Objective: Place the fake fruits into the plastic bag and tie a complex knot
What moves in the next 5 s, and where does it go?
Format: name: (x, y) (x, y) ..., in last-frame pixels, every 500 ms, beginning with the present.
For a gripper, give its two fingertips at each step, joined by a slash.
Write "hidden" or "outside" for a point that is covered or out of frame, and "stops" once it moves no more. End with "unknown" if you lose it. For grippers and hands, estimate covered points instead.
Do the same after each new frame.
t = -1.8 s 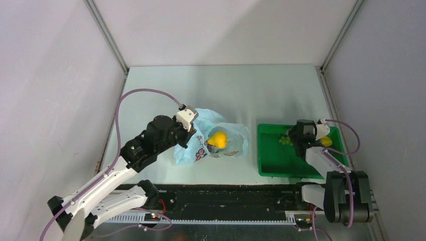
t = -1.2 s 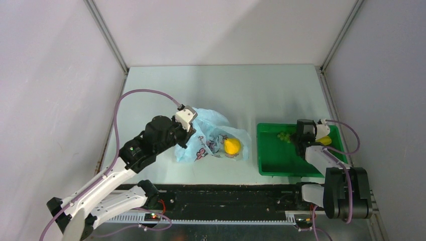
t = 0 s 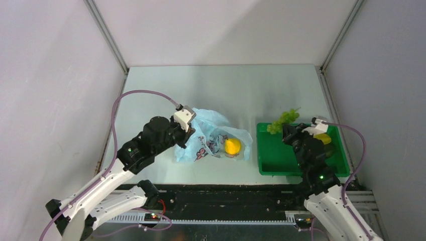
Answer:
green fake grape bunch: (283, 120) (238, 126) (219, 135) (215, 140) stops
robot's right gripper: (284, 124)/(284, 124) (242, 127)/(242, 127) (220, 135)/(220, 135) (219, 142)/(219, 142) (222, 138)/(222, 138) (213, 137)/(215, 135) (211, 141)/(219, 132) (210, 141)/(221, 130) (257, 111)/(275, 112) (305, 131)/(321, 144) (329, 151)/(336, 169)

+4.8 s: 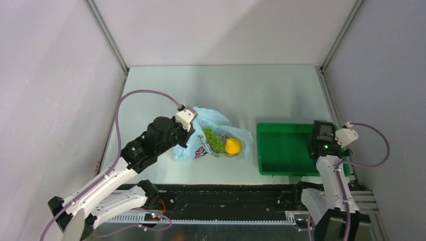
dark green fake avocado: hidden (326, 150) (327, 147) (328, 140) (320, 133) (257, 132) (224, 140) (224, 131) hidden hidden (226, 134)
robot's right gripper: (322, 140)/(334, 157) (328, 149)/(334, 167) (325, 146)/(332, 160) (327, 145)/(332, 153) (317, 135)/(323, 142) (258, 131)/(264, 129) (227, 147)/(235, 142) (227, 138)/(235, 135) (219, 133)/(224, 131) (220, 134)/(227, 131) (222, 130)/(235, 126)

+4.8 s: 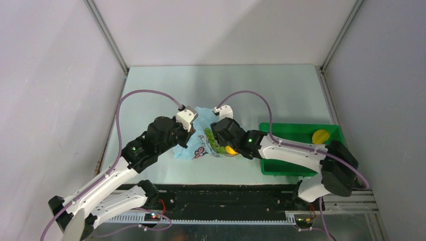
yellow fake starfruit: (321, 137) (321, 137) (321, 137) (321, 137) (320, 137) (319, 136) (319, 133) (304, 123) (246, 134) (217, 134) (214, 131)
robot's right gripper: (216, 136)/(225, 132) (251, 122)/(269, 123) (302, 132)/(318, 145) (313, 132)/(326, 147) (309, 132)/(322, 145) (313, 131)/(321, 140) (314, 128)/(323, 137) (294, 123)/(305, 127) (236, 143)/(242, 136) (213, 146)/(221, 139) (212, 126)/(222, 122)

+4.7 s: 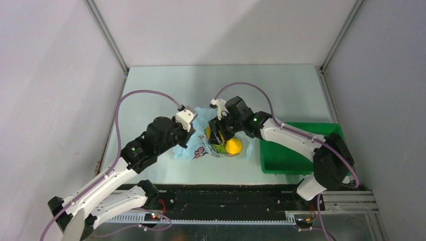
light blue printed plastic bag: (212, 135) (212, 134) (212, 133) (212, 132) (212, 131) (212, 131) (214, 129) (222, 125) (220, 133) (219, 136) (219, 136)
yellow fake starfruit: (212, 133) (215, 130) (217, 127) (220, 124) (220, 124) (220, 124) (222, 124) (229, 124) (227, 130) stops
robot's left gripper: (195, 130)/(195, 130) (197, 131)/(197, 131) (194, 130)/(194, 130) (193, 129)/(193, 129) (190, 127)/(190, 127) (191, 127)/(191, 127) (191, 128)/(191, 128) (186, 102)/(186, 102) (179, 97)/(195, 104) (169, 123)/(184, 131) (193, 138)/(202, 143)
robot's right gripper: (210, 142)/(218, 136) (213, 124)/(223, 120) (215, 125)/(226, 122) (209, 120)/(225, 113) (226, 128)/(243, 121) (242, 142)/(255, 139) (243, 141)/(245, 140) (254, 97)/(254, 97) (248, 114)/(248, 114) (249, 111)/(249, 111) (248, 110)/(248, 110)

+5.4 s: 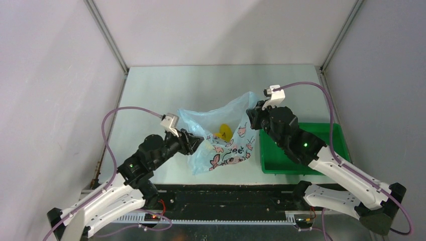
light blue printed plastic bag: (219, 136) (218, 132) (223, 128) (229, 139) (228, 142) (229, 142) (229, 142) (229, 142) (230, 140) (231, 138) (234, 136)
yellow fake starfruit: (226, 133) (227, 133) (233, 130) (240, 140) (240, 141) (240, 141) (240, 141) (241, 141) (242, 140) (239, 141) (238, 141)
robot's left gripper: (195, 134)/(203, 137) (199, 124)/(199, 124) (188, 101)/(188, 101) (195, 125)/(195, 125) (198, 138)/(198, 138) (202, 146)/(202, 146) (203, 147)/(203, 147) (203, 147)/(203, 147) (196, 130)/(200, 152) (200, 101)/(206, 125) (220, 105)/(223, 126)
robot's right gripper: (248, 110)/(248, 110) (251, 109)/(251, 109) (268, 101)/(268, 101) (259, 112)/(277, 106) (225, 138)/(231, 114) (202, 142)/(201, 126) (197, 143)/(196, 134) (197, 142)/(197, 138) (200, 127)/(200, 127) (212, 111)/(212, 111) (216, 104)/(216, 104)

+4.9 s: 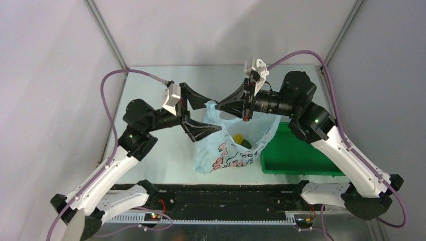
robot's left gripper: (218, 103)/(222, 126) (230, 119)/(231, 126) (230, 125)/(230, 125) (228, 133)/(228, 133) (227, 134)/(227, 134) (225, 124)/(229, 139) (232, 123)/(233, 126) (218, 120)/(218, 120) (215, 124)/(215, 124) (214, 124)/(214, 124) (222, 86)/(230, 108)
robot's right gripper: (216, 105)/(216, 105) (217, 99)/(217, 99) (218, 98)/(218, 98) (214, 108)/(222, 88) (211, 113)/(216, 99) (213, 108)/(213, 108) (214, 105)/(214, 105) (248, 93)/(261, 79) (264, 105)/(276, 97) (265, 103)/(266, 103) (264, 102)/(264, 102)

